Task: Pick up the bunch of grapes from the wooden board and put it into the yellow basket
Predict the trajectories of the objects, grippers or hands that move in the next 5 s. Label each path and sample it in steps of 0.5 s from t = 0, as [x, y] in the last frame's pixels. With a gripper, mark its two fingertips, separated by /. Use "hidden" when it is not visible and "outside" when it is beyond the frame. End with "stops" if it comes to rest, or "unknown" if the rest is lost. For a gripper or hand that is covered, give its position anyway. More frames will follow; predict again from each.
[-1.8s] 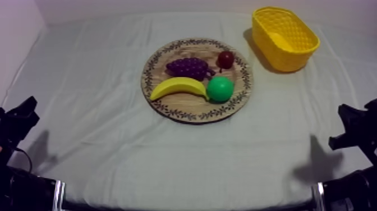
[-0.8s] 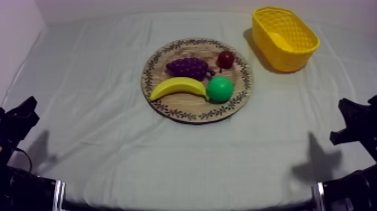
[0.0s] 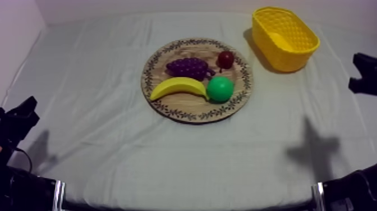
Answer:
robot's right gripper: [358, 59]/[358, 59] [349, 23]/[350, 23] [331, 4]/[331, 4] outside outside outside outside [202, 6]/[202, 6] [206, 10]/[206, 10] [198, 28]/[206, 10] [194, 40]/[212, 6]

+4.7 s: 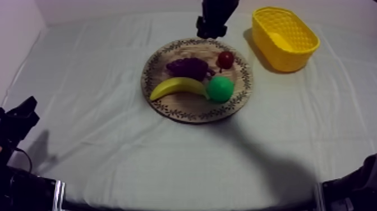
purple grape bunch: [190, 68] [190, 68] [190, 68] [189, 69] [189, 69] [189, 70] [190, 69] [190, 67] [195, 63] [218, 41] [240, 18]
robot's right gripper: [195, 37]/[212, 5] [192, 47]/[209, 12] [189, 72]/[204, 41] [187, 79]/[201, 49] [185, 82]/[199, 53] [182, 84]/[196, 56] [184, 82]/[197, 56] [184, 80]/[193, 61] [186, 81]/[196, 62] [192, 60]/[203, 41] [224, 30]/[241, 13]

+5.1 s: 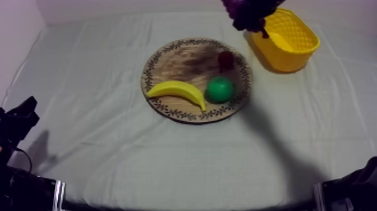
purple grape bunch: [245, 14] [288, 13] [301, 7] [291, 9] [283, 28] [280, 41] stops
robot's right gripper: [233, 27]/[251, 12] [282, 16]/[305, 11] [286, 5]/[308, 2] [274, 10]/[294, 7] [270, 29]/[289, 25] [268, 27]/[295, 21] [291, 27]/[308, 24] [318, 52]/[325, 51] [337, 94]/[338, 94] [346, 114]/[346, 114] [349, 114]/[349, 114]

